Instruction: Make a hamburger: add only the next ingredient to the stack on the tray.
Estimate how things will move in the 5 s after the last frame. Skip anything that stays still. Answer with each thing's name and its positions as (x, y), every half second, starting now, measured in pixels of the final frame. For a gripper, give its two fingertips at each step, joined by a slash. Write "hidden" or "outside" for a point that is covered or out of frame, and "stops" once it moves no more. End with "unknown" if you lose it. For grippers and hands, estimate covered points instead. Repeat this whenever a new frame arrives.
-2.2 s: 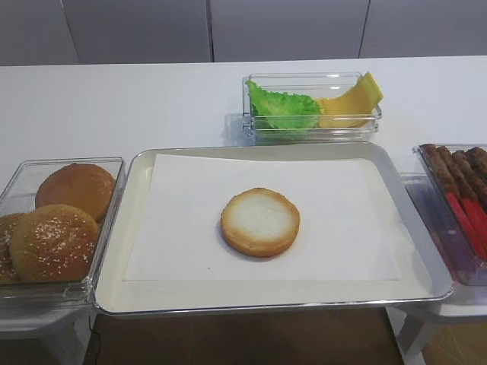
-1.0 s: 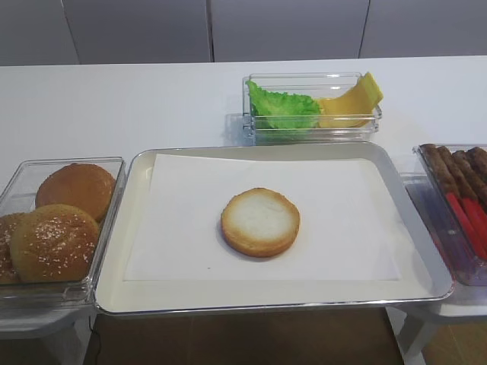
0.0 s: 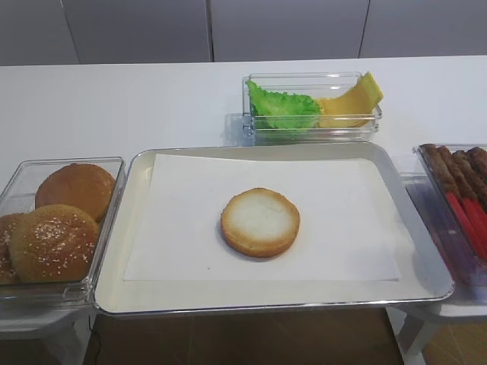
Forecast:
green lettuce leaf: (282, 106) (282, 106) (282, 106) (282, 106) (282, 106) (282, 106) (282, 106) (282, 106) (276, 99) (274, 76) (302, 81)
robot's right gripper: outside outside (399, 37)/(429, 44) (277, 42)/(302, 46) (249, 64)/(271, 67) (235, 81)/(257, 81) (241, 92)/(262, 90) (250, 90)/(251, 90) (250, 79)/(250, 79) (255, 38)/(255, 38) (281, 0)/(281, 0)

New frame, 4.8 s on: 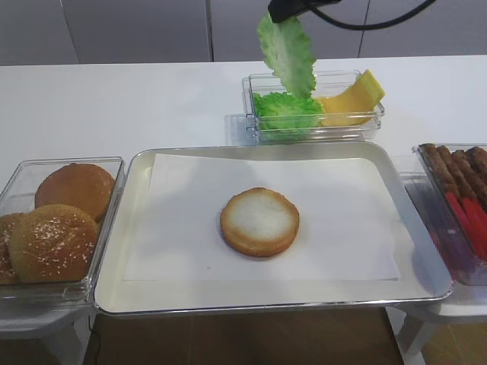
green lettuce leaf: (288, 56) (324, 119) (329, 184) (304, 182) (289, 188) (288, 205) (286, 214) stops
robot's right gripper: (272, 13)/(272, 13) (307, 59)/(307, 59) (316, 154)/(316, 154) (292, 141)/(293, 141) (278, 154)/(278, 154) (271, 152)/(275, 152) (256, 152)/(278, 155) (303, 171)/(329, 169) (369, 172)/(400, 164) (466, 223)/outside outside

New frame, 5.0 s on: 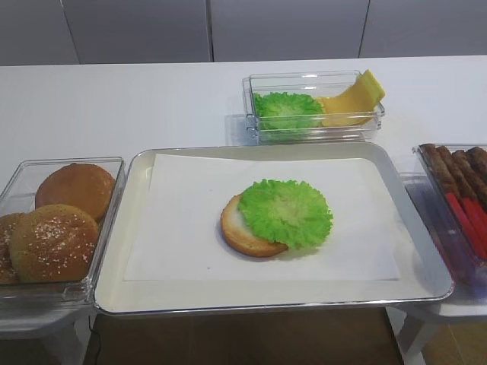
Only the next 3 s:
robot's right gripper: outside/(362, 89) outside stops

